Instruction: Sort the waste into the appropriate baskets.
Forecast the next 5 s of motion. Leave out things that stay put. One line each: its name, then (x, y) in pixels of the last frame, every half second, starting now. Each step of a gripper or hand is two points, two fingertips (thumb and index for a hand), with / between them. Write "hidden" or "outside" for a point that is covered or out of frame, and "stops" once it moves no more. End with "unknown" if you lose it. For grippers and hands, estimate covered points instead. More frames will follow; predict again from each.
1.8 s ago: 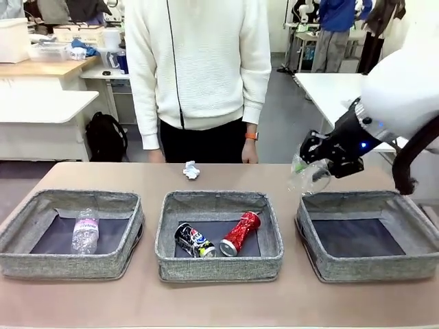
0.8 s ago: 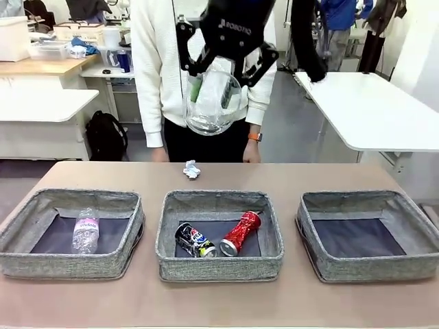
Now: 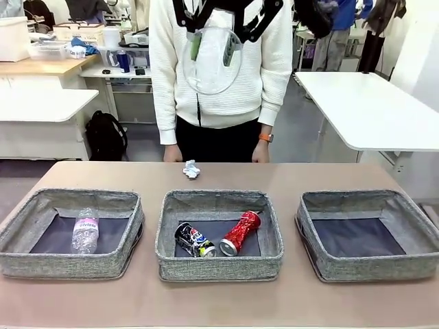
clear plastic cup: (213, 58) (213, 59) (213, 59) (213, 60) (213, 60) (210, 63) (126, 132) (85, 171) (91, 202) (80, 199) (92, 221)
plastic bottle with pink label: (86, 232) (86, 232) (86, 232) (86, 232) (86, 232) (86, 232) (86, 232) (86, 232) (86, 232) (86, 232) (77, 233)
hand on the left: (180, 162)/(175, 171) (181, 162)/(176, 171) (182, 162)/(176, 171) (157, 160)/(149, 168) (126, 161)/(108, 171) (119, 168)/(95, 181) (118, 169)/(93, 183) (117, 171)/(93, 184) (116, 171)/(93, 185) (115, 171)/(93, 185) (121, 165)/(102, 176)
robot's right gripper: (226, 62)/(198, 56) (225, 63)/(197, 57) (225, 63)/(197, 57) (225, 63)/(197, 57) (225, 63)/(197, 57) (224, 64)/(197, 58) (130, 123)/(106, 125) (99, 167)/(83, 178) (103, 199)/(94, 212) (93, 187)/(77, 209) (93, 184)/(74, 208)

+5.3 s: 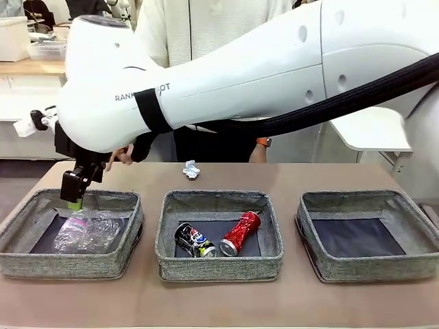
hand on the left: (125, 161)/(108, 170) (165, 159)/(162, 166) (164, 161)/(161, 168) (164, 163)/(160, 170) (166, 164)/(161, 172) (175, 164)/(170, 173) (177, 164)/(171, 172) stops
hand on the right: (250, 165)/(255, 173) (237, 164)/(243, 173) (238, 165)/(244, 173) (239, 165)/(244, 173) (241, 165)/(247, 173) (248, 164)/(253, 173) stops
robot's left gripper: outside outside outside outside outside (8, 110)/(30, 157) (17, 115)/(37, 161) (23, 116)/(41, 161) stops
robot's right gripper: (94, 182)/(73, 206) (113, 173)/(82, 187) (115, 173)/(84, 187) (118, 174)/(86, 187) (123, 159)/(87, 158) (153, 115)/(129, 82) (176, 129)/(160, 96) (176, 129)/(160, 96) (183, 137)/(169, 105) (253, 123)/(253, 83) (283, 121)/(289, 81)

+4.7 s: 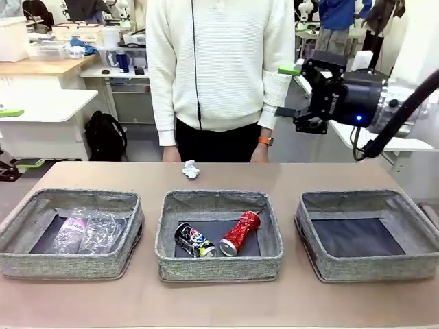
hand on the left: (180, 163)/(174, 171) (180, 163)/(174, 171) (180, 163)/(174, 171) (180, 163)/(175, 171) (182, 159)/(177, 168) (189, 141)/(185, 154) (195, 131)/(191, 147) stops
robot's left gripper: (22, 116)/(40, 161) (22, 116)/(40, 161) (22, 116)/(40, 161) (22, 116)/(40, 161) (22, 116)/(40, 161) (22, 116)/(40, 161) (22, 116)/(40, 161) (28, 119)/(43, 163) (79, 129)/(76, 166) (156, 145)/(129, 158) (160, 149)/(132, 156)
robot's right gripper: (274, 111)/(279, 70) (301, 138)/(312, 97) (322, 182)/(328, 146) (325, 181)/(331, 144) stops

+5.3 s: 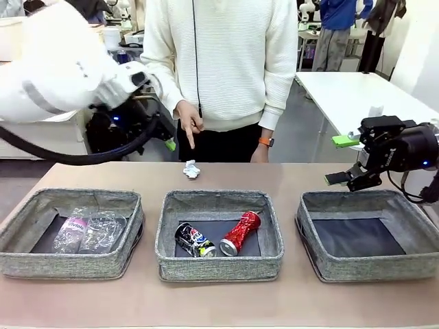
crumpled white paper: (191, 170) (191, 170) (191, 170) (191, 170) (191, 170) (191, 170) (193, 169) (195, 168) (195, 159) (197, 138) (204, 110)
hand on the left: (197, 131)/(193, 148) (196, 131)/(192, 148) (196, 131)/(192, 148) (196, 132)/(192, 149) (196, 132)/(192, 149) (196, 132)/(192, 149) (196, 132)/(192, 149) (195, 132)/(192, 149) (190, 139)/(188, 152) (180, 158)/(182, 162) (174, 160)/(174, 165)
hand on the right: (252, 166)/(257, 174) (251, 165)/(256, 173) (251, 165)/(257, 173) (251, 165)/(257, 173) (251, 165)/(257, 173) (251, 165)/(257, 173) (251, 164)/(256, 173) (250, 164)/(255, 173) (247, 164)/(253, 173) (242, 164)/(248, 173) (240, 164)/(246, 171)
robot's left gripper: (171, 151)/(142, 154) (187, 160)/(159, 161) (194, 170)/(168, 170) (194, 169)/(169, 170) (198, 167)/(174, 168) (191, 170)/(185, 170) (191, 170)/(186, 170) (189, 170)/(188, 170) (190, 162)/(189, 162) (189, 137)/(188, 137) (182, 115)/(180, 115)

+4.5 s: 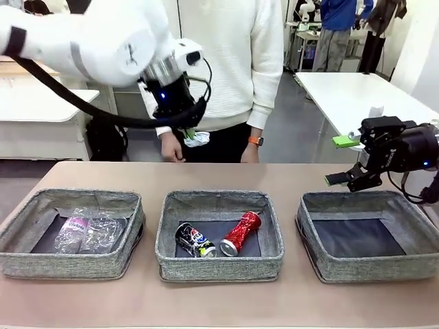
crumpled white paper: (197, 138) (204, 110) (211, 82) (217, 54) (230, 49) (235, 47) stops
hand on the left: (180, 158)/(182, 162) (174, 160)/(174, 165) (169, 161)/(166, 167) (163, 162)/(158, 170) (167, 161)/(163, 169) (175, 160)/(170, 168) (181, 161)/(175, 169) (184, 161)/(178, 170) stops
hand on the right: (242, 164)/(248, 173) (240, 164)/(246, 171) (238, 163)/(244, 170) (236, 162)/(241, 168) (239, 161)/(244, 168) (246, 162)/(251, 169) (257, 157)/(261, 165) (268, 147)/(271, 156) (282, 137)/(293, 147) (296, 134)/(326, 142) (300, 134)/(334, 143)
robot's left gripper: (189, 137)/(188, 137) (182, 115)/(180, 115) (186, 109)/(184, 110) (209, 53)/(207, 53) (226, 50)/(224, 50) stops
robot's right gripper: (325, 181)/(332, 144) (325, 181)/(332, 144) (327, 180)/(334, 144) (398, 179)/(411, 140) (394, 181)/(405, 143) stops

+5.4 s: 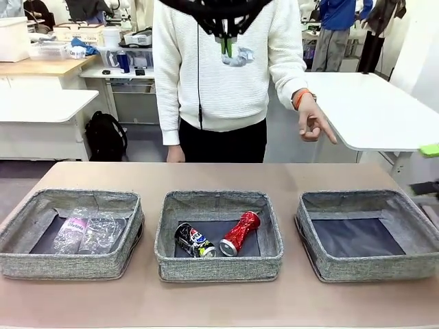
crumpled white paper: (238, 57) (299, 126) (361, 182) (380, 187) (341, 221) (327, 224) (327, 228) stops
hand on the left: (184, 162)/(178, 171) (183, 162)/(178, 171) (183, 162)/(178, 171) (183, 162)/(178, 171) (182, 163)/(177, 171) (179, 163)/(173, 171) (171, 164)/(166, 172) (164, 164)/(159, 172) (162, 164)/(157, 172) (161, 165)/(157, 173) (165, 165)/(160, 173)
hand on the right: (302, 134)/(336, 143) (303, 134)/(337, 143) (303, 134)/(338, 144) (303, 135)/(338, 145) (302, 136)/(336, 145) (294, 138)/(322, 146) (266, 147)/(272, 155) (248, 161)/(253, 167) (241, 161)/(246, 169) stops
robot's left gripper: (229, 56)/(227, 56) (286, 121)/(285, 121) (349, 176)/(348, 176) (371, 183)/(369, 182) (377, 180)/(355, 175) (384, 174)/(348, 166) (359, 148)/(315, 143) (231, 100)/(195, 112) (121, 115)/(105, 144) (12, 126)/(23, 170) (37, 131)/(41, 172)
robot's right gripper: (409, 190)/(419, 153) outside outside outside outside outside outside (417, 169)/(430, 130) (378, 171)/(386, 133) (434, 157)/outside (428, 157)/outside

